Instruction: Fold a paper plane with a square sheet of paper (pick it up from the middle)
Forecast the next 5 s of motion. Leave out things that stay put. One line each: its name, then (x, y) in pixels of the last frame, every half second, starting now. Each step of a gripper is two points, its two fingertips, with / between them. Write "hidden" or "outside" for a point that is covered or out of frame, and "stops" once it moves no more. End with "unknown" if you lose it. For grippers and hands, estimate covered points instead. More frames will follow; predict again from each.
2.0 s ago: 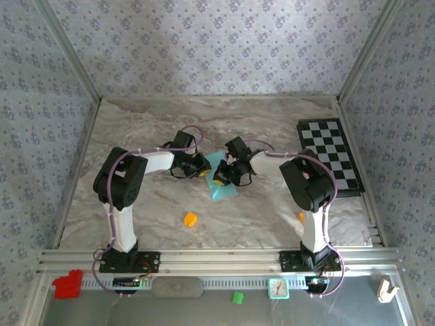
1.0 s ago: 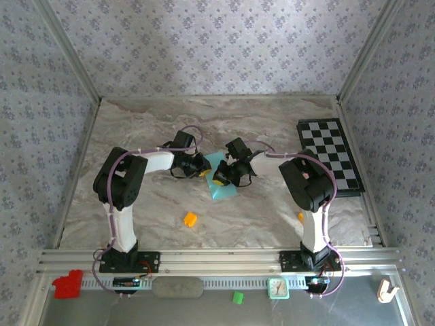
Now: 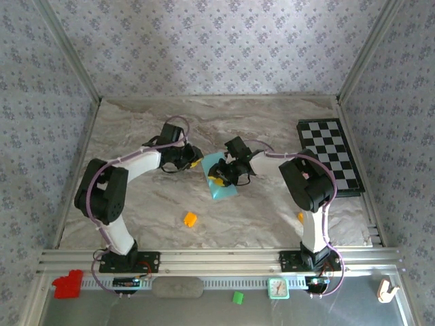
robot's left gripper: (199, 162)/(203, 158) (205, 176)/(206, 175) (210, 178)/(211, 178) (210, 180)/(210, 180) (210, 179)/(210, 178) (210, 178)/(211, 178) (210, 176)/(210, 176) (214, 184)/(215, 184) (213, 191)/(214, 191) (211, 192)/(212, 191) (210, 193)/(211, 192)
robot's right gripper: (210, 178)/(216, 182) (213, 180)/(215, 182) (215, 181)/(215, 181) (215, 181)/(215, 181) (217, 174)/(217, 174) (219, 178)/(219, 178) stops

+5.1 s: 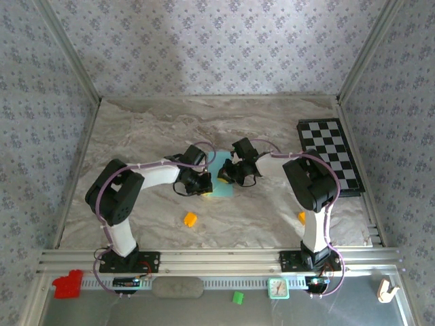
robot's left gripper: (210, 193)/(210, 193) (204, 194)/(204, 194) (210, 190)/(210, 190) (209, 191)/(209, 191) (209, 191)/(209, 191) (208, 191)/(209, 191) (208, 191)/(209, 191) (208, 191)/(208, 191) (215, 185)/(216, 184) (219, 183)/(220, 183) (219, 186)/(219, 185)
robot's right gripper: (220, 179)/(220, 179) (220, 179)/(220, 179) (220, 179)/(220, 179) (221, 177)/(221, 177) (215, 181)/(215, 181) (219, 182)/(219, 182) (240, 166)/(240, 166) (223, 178)/(223, 178) stops

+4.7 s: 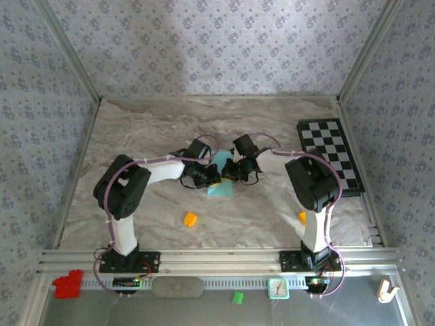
light blue folded paper: (220, 173) (221, 173) (221, 173) (222, 173) (222, 173) (221, 173) (220, 172) (221, 166) (224, 157) (224, 134) (223, 131)
robot's left gripper: (220, 183)/(220, 183) (218, 186)/(218, 186) (207, 195)/(208, 195) (212, 179)/(214, 178) (213, 176)/(214, 175) (209, 177)/(212, 176) (209, 177)/(212, 176) (208, 178)/(211, 176) (193, 158)/(203, 149) (210, 145)/(219, 134) (215, 140)/(220, 132)
robot's right gripper: (223, 178)/(223, 178) (224, 178)/(224, 178) (224, 178)/(224, 178) (222, 168)/(226, 170) (226, 168)/(233, 173) (223, 173)/(230, 178) (220, 172)/(225, 176) (218, 176)/(220, 177) (224, 153)/(224, 153) (226, 132)/(226, 132) (224, 131)/(224, 131)

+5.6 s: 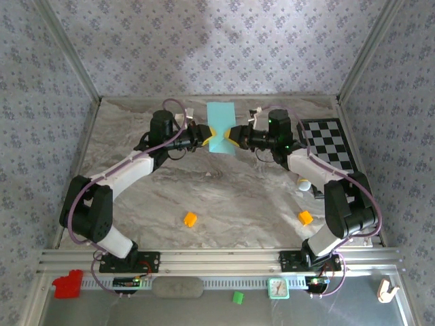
light blue folded paper: (222, 128) hidden hidden (187, 162) (191, 165) (191, 165) (199, 167) (211, 171) (217, 174) stops
robot's left gripper: (215, 134)/(215, 133) (200, 138)/(200, 138) (178, 149)/(179, 149) (189, 166)/(194, 167) (191, 157)/(203, 153) (153, 153)/(170, 140) (147, 156)/(165, 141) (158, 159)/(174, 144) (187, 177)/(203, 165) (197, 186)/(208, 178) (202, 190)/(210, 184)
robot's right gripper: (225, 135)/(226, 136) (243, 135)/(254, 141) (256, 139)/(269, 145) (260, 141)/(273, 148) (250, 148)/(263, 154) (197, 164)/(210, 165) (186, 175)/(198, 175) (211, 184)/(222, 182) (217, 172)/(228, 174) (218, 178)/(229, 180) (219, 178)/(229, 181)

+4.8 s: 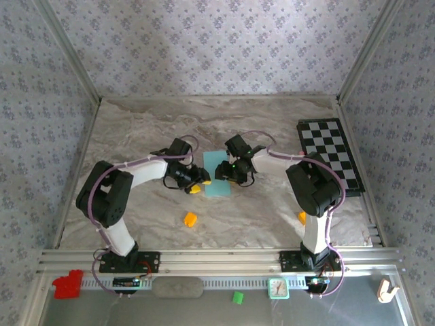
robot's left gripper: (201, 189)/(209, 183) (203, 191)/(211, 186) (204, 192)/(212, 187) (208, 188)/(215, 183) (209, 183)/(213, 179) (209, 180)/(210, 179) (210, 177)/(210, 177) stops
robot's right gripper: (219, 178)/(229, 181) (219, 178)/(229, 181) (220, 178)/(229, 180) (220, 178)/(229, 180) (220, 178)/(229, 180) (220, 177)/(229, 180) (218, 171)/(236, 168) (213, 190)/(228, 176) (213, 191)/(222, 176) (213, 184)/(220, 174) (212, 184)/(218, 175)

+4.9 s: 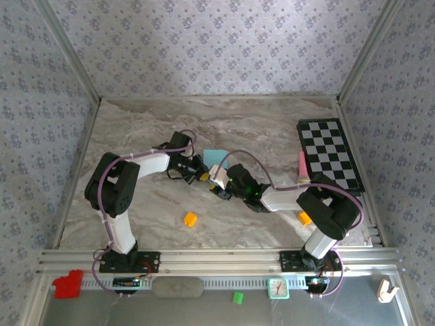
light blue folded paper: (216, 171) (215, 172) (213, 174) (212, 175) (211, 179) stops
robot's left gripper: (210, 176)/(210, 176) (209, 176)/(210, 176) (208, 177)/(210, 175) (200, 165)/(205, 159) (205, 168)/(208, 166) (204, 173)/(205, 173) stops
robot's right gripper: (212, 185)/(218, 175) (212, 183)/(217, 175) (214, 183)/(215, 180) (211, 190)/(212, 190) (209, 196)/(209, 196) (212, 190)/(212, 190) stops

